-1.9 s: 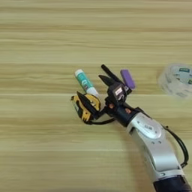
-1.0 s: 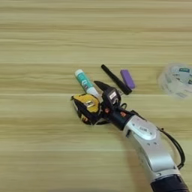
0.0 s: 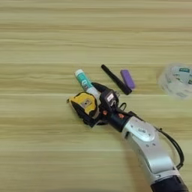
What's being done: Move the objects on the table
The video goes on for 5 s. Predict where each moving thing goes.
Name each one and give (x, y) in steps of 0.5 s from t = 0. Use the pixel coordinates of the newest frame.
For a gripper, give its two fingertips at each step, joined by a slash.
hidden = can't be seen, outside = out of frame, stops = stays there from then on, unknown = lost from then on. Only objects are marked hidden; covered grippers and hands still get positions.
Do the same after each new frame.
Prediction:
yellow and black tape measure: (84, 107) (82, 106) (82, 106) (82, 105) (81, 106) (81, 107) (83, 97) (103, 71) (105, 76) (104, 80) (102, 82)
green and white glue stick: (87, 84) (87, 84) (87, 84) (87, 84) (84, 83) (84, 83) (84, 83) (84, 83) (84, 83) (83, 83) (80, 84)
black robot gripper: (71, 101)/(91, 83) (67, 105)/(87, 86) (67, 107)/(87, 88) (69, 104)/(88, 87) (70, 105)/(86, 89) (70, 105)/(85, 90) (71, 96)/(87, 82) (89, 67)/(109, 59) (92, 71)/(110, 64) (93, 76)/(110, 69) (90, 79)/(108, 71)

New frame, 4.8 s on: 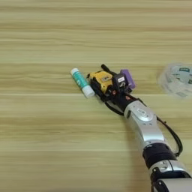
green and white glue stick: (83, 83) (76, 85) (71, 87) (65, 89) (58, 92) (49, 95) (39, 99) (28, 100) (27, 97) (29, 93) (32, 89)
black robot gripper: (91, 79)/(107, 71) (90, 80)/(108, 71) (89, 76)/(110, 66) (87, 71)/(110, 60) (74, 74)/(96, 60) (52, 96)/(72, 76) (38, 115)/(55, 92) (33, 115)/(51, 93) (35, 109)/(54, 90) (42, 99)/(62, 82) (49, 89)/(71, 73)

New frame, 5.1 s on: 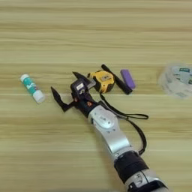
green and white glue stick: (32, 89) (30, 90) (27, 91) (27, 91) (29, 90) (30, 88) (38, 73) (52, 50) (92, 34) (112, 47) (132, 60)
black robot gripper: (51, 86)/(73, 72) (30, 97)/(51, 78) (25, 102)/(43, 82) (24, 102)/(42, 83) (25, 100)/(39, 85) (29, 96)/(37, 87) (38, 81)/(45, 74) (50, 58)/(59, 52) (88, 42)/(99, 38) (108, 53)/(118, 50) (127, 65)/(138, 63)

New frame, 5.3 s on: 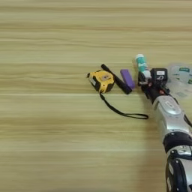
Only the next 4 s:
green and white glue stick: (143, 68) (142, 70) (142, 70) (137, 69) (134, 70) stops
black robot gripper: (139, 72)/(149, 70) (138, 75)/(148, 73) (138, 75)/(148, 73) (133, 72)/(145, 70) (128, 66)/(151, 62) (124, 63)/(151, 59) (126, 70)/(154, 64) (120, 82)/(146, 75) (113, 90)/(138, 82)

